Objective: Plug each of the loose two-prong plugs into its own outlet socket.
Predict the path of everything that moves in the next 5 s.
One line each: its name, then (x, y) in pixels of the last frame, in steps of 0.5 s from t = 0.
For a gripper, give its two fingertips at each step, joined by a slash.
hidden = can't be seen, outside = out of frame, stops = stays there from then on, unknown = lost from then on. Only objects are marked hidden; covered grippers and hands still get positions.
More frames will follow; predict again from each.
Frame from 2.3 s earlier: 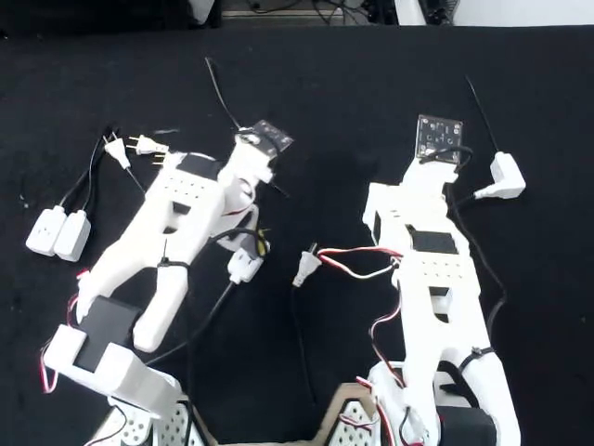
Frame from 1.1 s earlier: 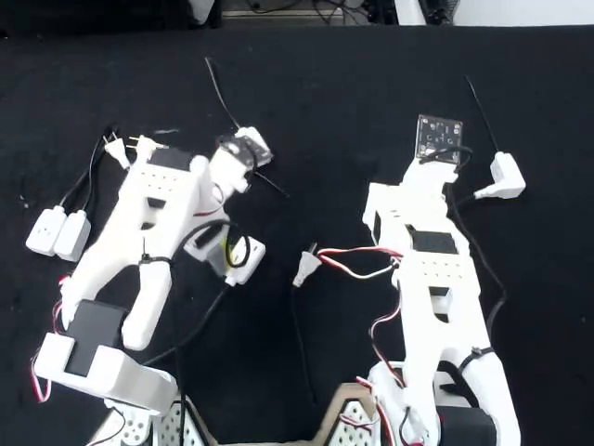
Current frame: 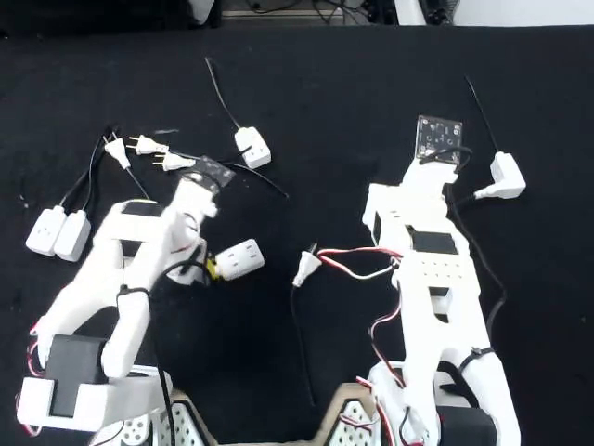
white two-prong plug with black cord: (306, 267) (306, 267) (306, 267) (306, 267) (306, 267) (306, 267) (314, 251) (318, 239) (305, 266) (306, 281) (309, 275)
left gripper: (215, 269)/(206, 281) (209, 264)/(201, 274) (203, 259)/(198, 269) (203, 256)/(200, 268) stops
right gripper: (394, 230)/(411, 230) (353, 245)/(371, 242) (316, 259)/(337, 253) (303, 266)/(328, 259) (301, 268)/(322, 263) (300, 270)/(317, 267) (307, 257)/(322, 254) (314, 246)/(327, 239) (306, 274)/(314, 262) (310, 288)/(313, 276) (314, 282)/(315, 269)

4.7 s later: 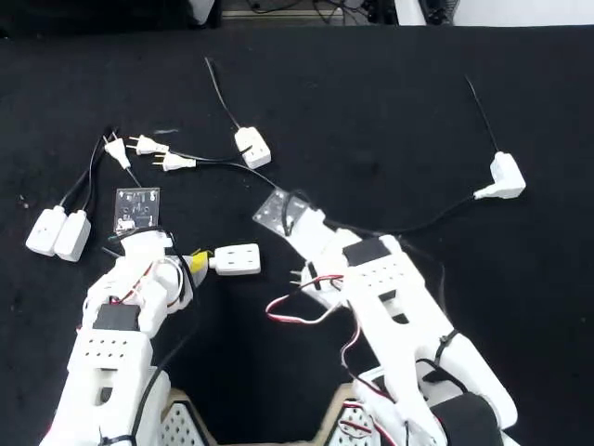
white two-prong plug with black cord: (309, 278) (309, 273) (309, 274) (309, 275) (308, 269) (291, 252) (244, 241) (218, 235) hidden hidden hidden
left gripper: (207, 256)/(203, 268) (207, 256)/(203, 268) (207, 256)/(203, 268) (207, 256)/(203, 268) (207, 256)/(203, 268) (207, 256)/(203, 268) (187, 253)/(187, 264) (170, 243)/(173, 256) (167, 239)/(171, 252) stops
right gripper: (314, 284)/(316, 272) (315, 280)/(315, 267) (314, 280)/(315, 267) (314, 281)/(315, 268) (312, 276)/(314, 263) (294, 260)/(298, 248) (245, 249)/(252, 238) (219, 243)/(227, 232) (246, 229)/(253, 217) (293, 209)/(300, 197) (328, 200)/(334, 187)

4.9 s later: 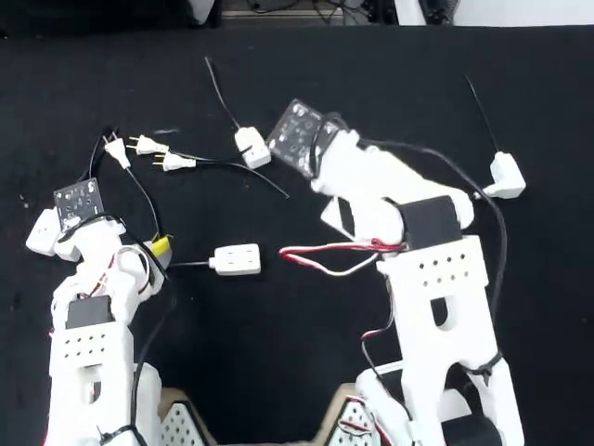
white two-prong plug with black cord: hidden hidden (286, 269) (285, 272) (285, 278) (284, 283) hidden hidden (213, 258) hidden hidden
left gripper: (167, 239)/(171, 252) (167, 239)/(171, 252) (167, 239)/(171, 252) (167, 239)/(171, 252) (168, 239)/(171, 252) (168, 239)/(172, 252) (168, 239)/(172, 252) (165, 234)/(170, 247) (166, 230)/(171, 242) (182, 233)/(185, 246) (181, 235)/(185, 247)
right gripper: (331, 193)/(338, 180) (315, 227)/(318, 214) (298, 261)/(299, 248) (290, 279)/(291, 266) (289, 285)/(291, 272) (285, 292)/(288, 279) (270, 300)/(275, 287) (243, 287)/(249, 276) (210, 269)/(217, 258) (194, 281)/(201, 270) (192, 282)/(199, 271)

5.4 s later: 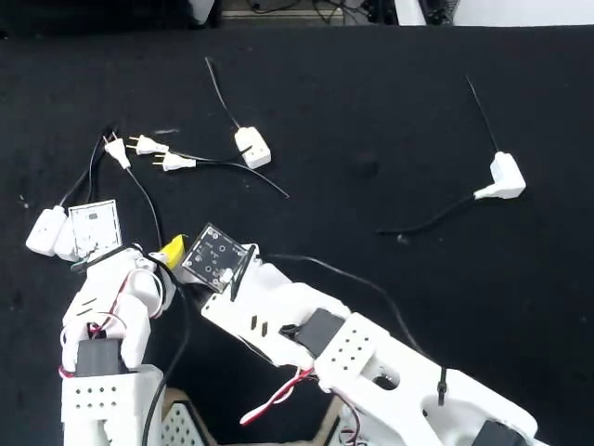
white two-prong plug with black cord: (189, 274) (191, 272) (200, 272) (218, 274) (253, 278) (235, 291) (221, 289) (242, 288) hidden hidden (248, 289)
left gripper: (181, 236)/(185, 248) (181, 237)/(185, 249) (185, 239)/(188, 252) (195, 243)/(198, 256) (197, 244)/(200, 258) (203, 254)/(204, 267) (213, 267)/(212, 278) (216, 263)/(216, 275) stops
right gripper: (190, 282)/(198, 271) (192, 280)/(199, 269) (200, 280)/(208, 269) (219, 283)/(226, 272) (255, 286)/(261, 274) (238, 299)/(243, 287) (224, 296)/(229, 284) (245, 295)/(249, 283) (270, 306)/(274, 294) (257, 300)/(260, 287) (252, 297)/(255, 284)

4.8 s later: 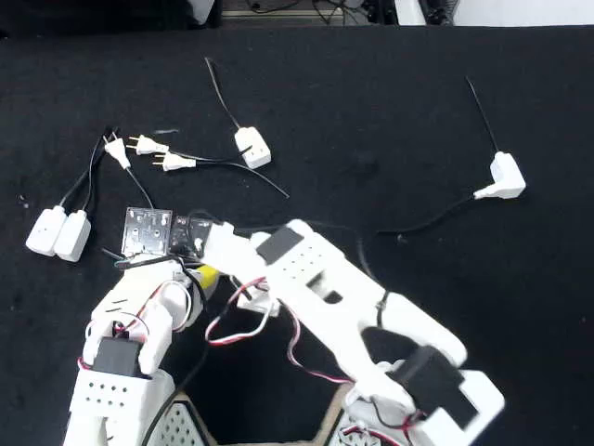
white two-prong plug with black cord: (245, 292) (252, 286) (266, 273) (305, 238) (346, 222) (340, 257) (334, 259) (332, 231) (336, 236) (340, 240) (340, 239)
right gripper: (249, 299)/(252, 286) (256, 293)/(259, 280) (270, 281)/(274, 268) (308, 246)/(313, 233) (348, 230)/(354, 217) (343, 265)/(347, 253) (337, 267)/(342, 255) (335, 239)/(340, 227) (339, 243)/(343, 231) (343, 247)/(347, 235) (343, 247)/(348, 234)

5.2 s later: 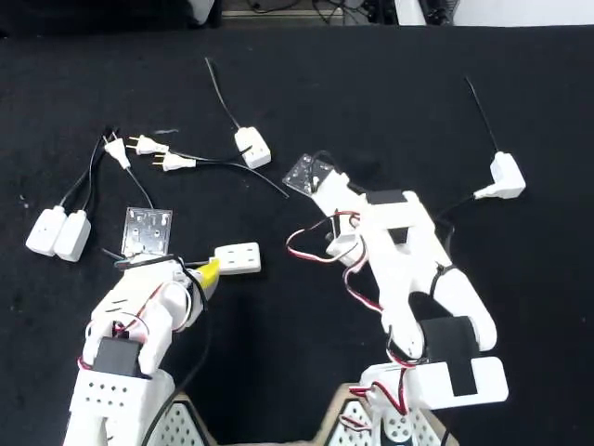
left gripper: (218, 260)/(219, 273) (218, 260)/(219, 273) (213, 258)/(214, 271) (194, 251)/(196, 264) (197, 250)/(199, 264) (201, 250)/(203, 264) (201, 249)/(203, 262) (198, 241)/(201, 255) (196, 234)/(200, 248) (201, 235)/(205, 249) (201, 234)/(206, 248)
right gripper: (343, 246)/(348, 234) (343, 247)/(348, 235) (274, 253)/(280, 241) (235, 260)/(242, 248) stops

